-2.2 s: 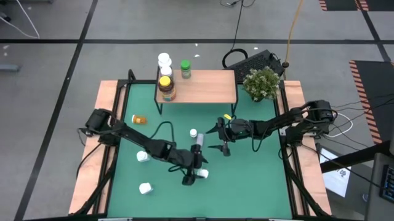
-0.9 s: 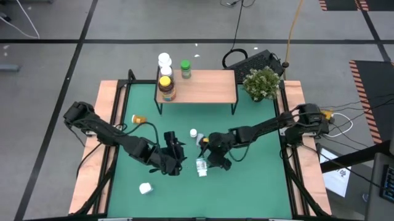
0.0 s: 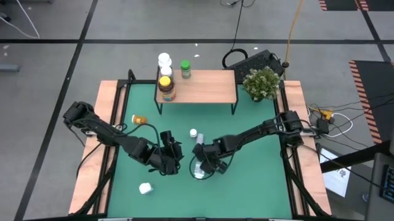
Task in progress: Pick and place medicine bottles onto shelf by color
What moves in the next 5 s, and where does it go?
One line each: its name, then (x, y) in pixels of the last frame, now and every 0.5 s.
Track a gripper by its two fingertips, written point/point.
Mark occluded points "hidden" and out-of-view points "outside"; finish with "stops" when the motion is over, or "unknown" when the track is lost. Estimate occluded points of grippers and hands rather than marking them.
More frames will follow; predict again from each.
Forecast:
white bottle with blue label: (199, 170) (199, 171) (199, 171) (197, 169) (195, 166) (195, 164) (203, 160) (214, 153) stops
robot's left gripper: (182, 143)/(184, 155) (182, 141)/(185, 153) (184, 138)/(187, 149) (183, 138)/(186, 149) (181, 138)/(185, 149) (181, 136)/(185, 147) (180, 135)/(185, 146) (208, 143)/(207, 157) (217, 151)/(213, 164) (219, 152)/(215, 164) (219, 150)/(217, 158)
robot's right gripper: (206, 166)/(201, 162) (210, 169)/(201, 162) (206, 175)/(197, 169) (201, 172)/(191, 165) (195, 169)/(187, 162) (198, 166)/(192, 160) (205, 165)/(199, 159) (218, 160)/(210, 153) stops

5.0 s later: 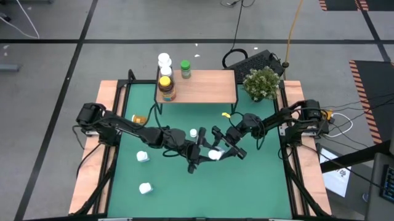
white bottle with blue label: (216, 154) (201, 123) (187, 82) stops
robot's left gripper: (219, 150)/(217, 158) (203, 116)/(205, 125) (188, 77)/(192, 83) (192, 77)/(195, 83) (188, 74)/(191, 80) (187, 73)/(192, 82) (186, 70)/(191, 80) (185, 71)/(189, 82) (173, 106)/(176, 114) (163, 134)/(165, 141) (164, 136)/(167, 143)
robot's right gripper: (219, 160)/(211, 152) (211, 142)/(204, 133) (208, 140)/(203, 130) (208, 140)/(204, 130) (208, 140)/(204, 130) (208, 140)/(204, 130) (208, 140)/(204, 130) (208, 141)/(204, 130) (205, 146)/(201, 134) (184, 147)/(183, 134) (181, 146)/(180, 133)

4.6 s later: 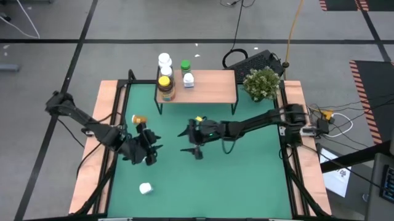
small white bottle with pink label: hidden hidden (193, 134) (193, 136) (193, 138) (194, 139) (194, 140) (195, 149) (193, 185) (198, 212) (204, 203)
small translucent container: hidden hidden (199, 140) (199, 140) (199, 140) (200, 140) (200, 140) (200, 140) (201, 148) stops
robot's left gripper: (162, 138)/(164, 145) (168, 136)/(171, 143) (193, 130)/(196, 137) (194, 127)/(198, 138) (190, 125)/(194, 134) (182, 124)/(186, 133) (180, 122)/(185, 131) (180, 122)/(185, 130) (180, 124)/(185, 133) (186, 129)/(189, 139) (185, 132)/(188, 141)
robot's right gripper: (179, 150)/(177, 136) (187, 147)/(186, 134) (212, 137)/(212, 125) (215, 135)/(216, 123) (209, 137)/(210, 126) (194, 141)/(195, 130) (191, 142)/(192, 127) (199, 149)/(199, 135) (201, 158)/(196, 143) (205, 161)/(200, 147) (209, 178)/(201, 164)

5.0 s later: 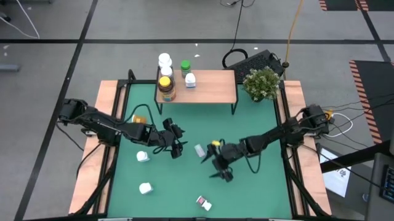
small white bottle with pink label: (204, 203) (207, 198) (209, 198) (206, 188) (200, 167) (201, 158) (201, 149) (200, 142) (197, 137) (194, 132) (193, 121)
robot's left gripper: (185, 132)/(188, 141) (182, 139)/(185, 149) (182, 141)/(184, 151) (181, 142)/(183, 152) (185, 143)/(187, 154) (199, 139)/(200, 150) (200, 140)/(201, 152) (206, 139)/(207, 150) (205, 141)/(206, 148) (201, 132)/(202, 139) (199, 98)/(201, 104)
robot's right gripper: (209, 178)/(201, 164) (211, 192)/(200, 187) (214, 194)/(205, 195) (208, 187)/(204, 185) (201, 160)/(200, 154) (203, 153)/(203, 146) (203, 148)/(203, 142) (202, 148)/(203, 141) (203, 148)/(203, 142) (202, 147)/(203, 137) (206, 143)/(208, 132)

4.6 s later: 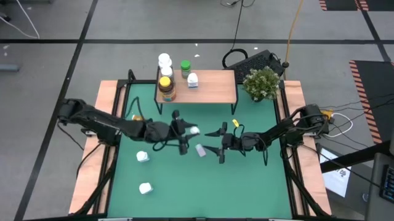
small white bottle with pink label: (194, 131) (193, 118) (192, 105) (191, 92) stops
robot's left gripper: (199, 126)/(200, 133) (197, 92)/(200, 98) (193, 84)/(196, 89) (193, 85)/(196, 91) (193, 85)/(196, 92) (191, 82)/(196, 91) (183, 92)/(186, 101) (180, 128)/(180, 130) (180, 136)/(180, 136) (179, 136)/(179, 137) (176, 140)/(176, 140)
robot's right gripper: (203, 146)/(205, 135) (206, 143)/(208, 132) (206, 142)/(208, 131) (206, 142)/(208, 131) (206, 142)/(208, 131) (206, 142)/(208, 131) (200, 127)/(203, 119) (206, 90)/(209, 87) (203, 81)/(204, 79) (196, 82)/(197, 80) (198, 95)/(199, 93)

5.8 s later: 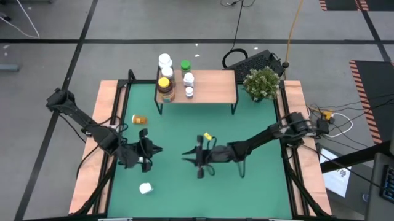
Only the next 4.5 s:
square white bottle: (143, 157) (143, 157) (143, 157) (143, 157) hidden hidden hidden (129, 157) stops
robot's left gripper: (163, 149)/(163, 150) (158, 149)/(158, 150) (159, 143)/(160, 152) (162, 142)/(164, 152) (157, 150)/(158, 160) (150, 157)/(150, 167) (148, 158)/(148, 168) (151, 159)/(151, 168) (154, 162)/(153, 172) (156, 162)/(155, 172)
robot's right gripper: (182, 158)/(182, 155) (173, 162)/(174, 153) (173, 160)/(174, 151) (173, 159)/(174, 151) (171, 160)/(171, 151) (168, 173)/(169, 162) stops

